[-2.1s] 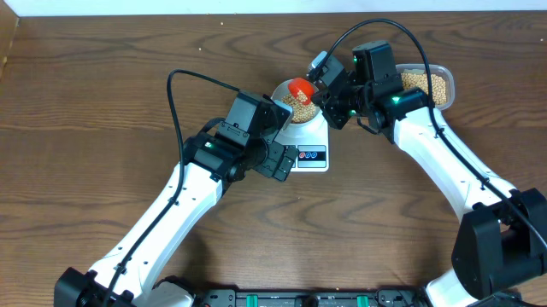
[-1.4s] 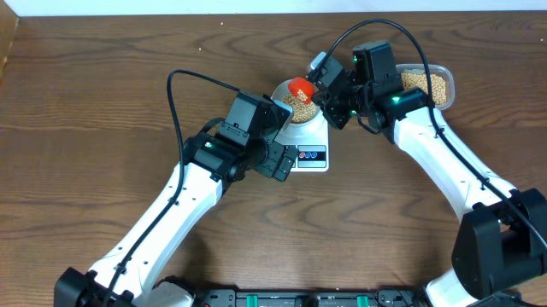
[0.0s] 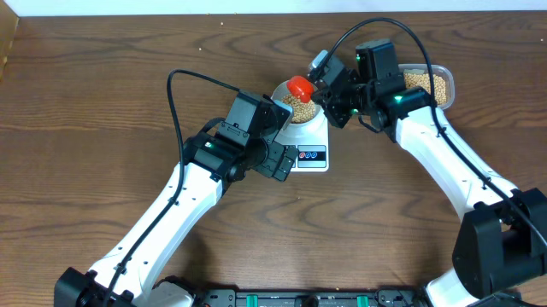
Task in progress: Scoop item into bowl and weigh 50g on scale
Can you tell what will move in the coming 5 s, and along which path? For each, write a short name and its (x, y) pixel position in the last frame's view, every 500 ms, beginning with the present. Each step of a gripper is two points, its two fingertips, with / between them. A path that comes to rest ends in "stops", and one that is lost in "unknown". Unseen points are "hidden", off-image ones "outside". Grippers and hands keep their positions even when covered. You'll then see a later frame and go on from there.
red scoop: (302, 89) (304, 87) (304, 87) (303, 87) (303, 86) (304, 85) (318, 74) (396, 62) (449, 77) (441, 86) (431, 89)
robot's right gripper: (314, 97)/(314, 97) (316, 95)/(316, 95) (317, 95)/(317, 95) (316, 95)/(316, 95) (318, 95)/(318, 95) (318, 94)/(318, 94) (334, 78)/(334, 78) (413, 75)/(413, 75) (452, 86)/(452, 86) (442, 94)/(442, 94) (434, 97)/(434, 97)

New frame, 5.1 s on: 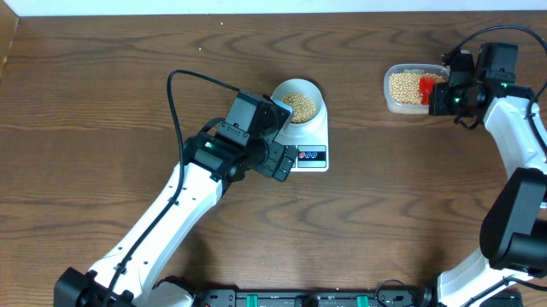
red scoop: (428, 90) (431, 85) (426, 78) (398, 70) (345, 74) (319, 81) (307, 86) (301, 89) stops
robot's right gripper: (431, 98)/(431, 98) (433, 93)/(433, 93) (445, 88)/(445, 88) (413, 78)/(413, 78) (356, 80)/(356, 80) (333, 87)/(333, 87) (319, 93)/(319, 93) (311, 98)/(311, 98) stops

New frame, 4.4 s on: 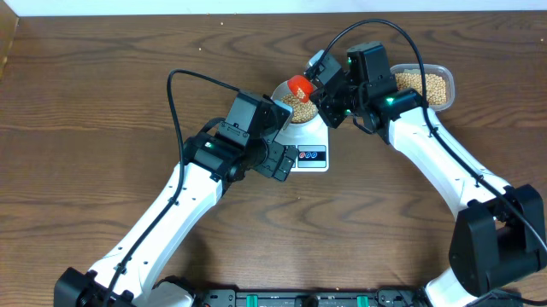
red scoop: (302, 89) (302, 89) (302, 89) (309, 87) (354, 71) (378, 63) hidden (370, 56) (311, 77) (303, 90) (301, 94)
robot's right gripper: (312, 97)/(312, 97) (311, 98)/(311, 98) (313, 97)/(313, 97) (313, 96)/(313, 96) (340, 86)/(340, 86) (417, 78)/(417, 78) (432, 80)/(432, 80) (366, 66)/(366, 66) (319, 90)/(319, 90) (309, 101)/(309, 101) (309, 102)/(309, 102)

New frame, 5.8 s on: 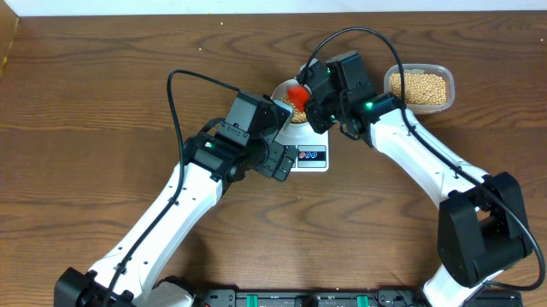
red scoop: (299, 97) (292, 101) (289, 100) (304, 89) (333, 76) (394, 72) (431, 74) (417, 66) (403, 59) (348, 74) (304, 88)
robot's right gripper: (306, 106)/(306, 106) (300, 110)/(300, 110) (300, 107)/(300, 107) (318, 94)/(318, 94) (351, 78)/(351, 78) (410, 81)/(410, 81) (448, 85)/(448, 85) (444, 82)/(444, 82) (403, 70)/(403, 70) (333, 82)/(333, 82) (313, 98)/(313, 98)

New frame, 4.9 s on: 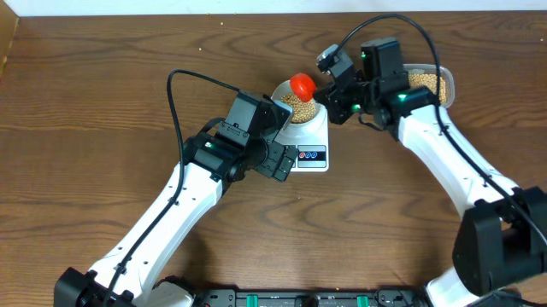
red scoop: (304, 87) (300, 93) (297, 98) (289, 103) (296, 98) (295, 97) (299, 93) stops
robot's right gripper: (315, 96)/(315, 96) (304, 107)/(304, 107) (304, 108)/(304, 108) (298, 111)/(298, 111) (305, 105)/(305, 105) (306, 104)/(306, 104) (311, 98)/(311, 98) (309, 100)/(309, 100) (309, 100)/(309, 100) (308, 101)/(308, 101) (317, 96)/(317, 96)

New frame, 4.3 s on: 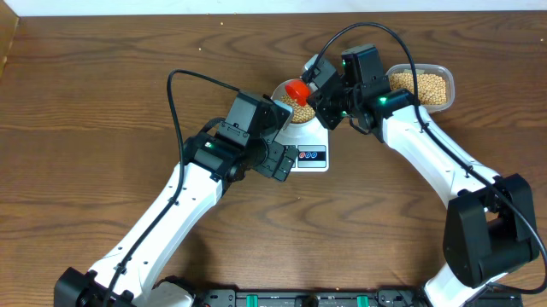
red scoop: (299, 92) (301, 92) (303, 93) (302, 94) (300, 97) (298, 99) (294, 102) (291, 104) (295, 99) (299, 95) (302, 91)
robot's right gripper: (309, 100)/(309, 100) (317, 97)/(317, 97) (313, 100)/(313, 100) (313, 101)/(313, 101) (310, 104)/(310, 104) (307, 106)/(307, 106) (306, 109)/(306, 109) (300, 112)/(300, 112) (306, 105)/(306, 105) (308, 102)/(308, 102) (315, 95)/(315, 95)

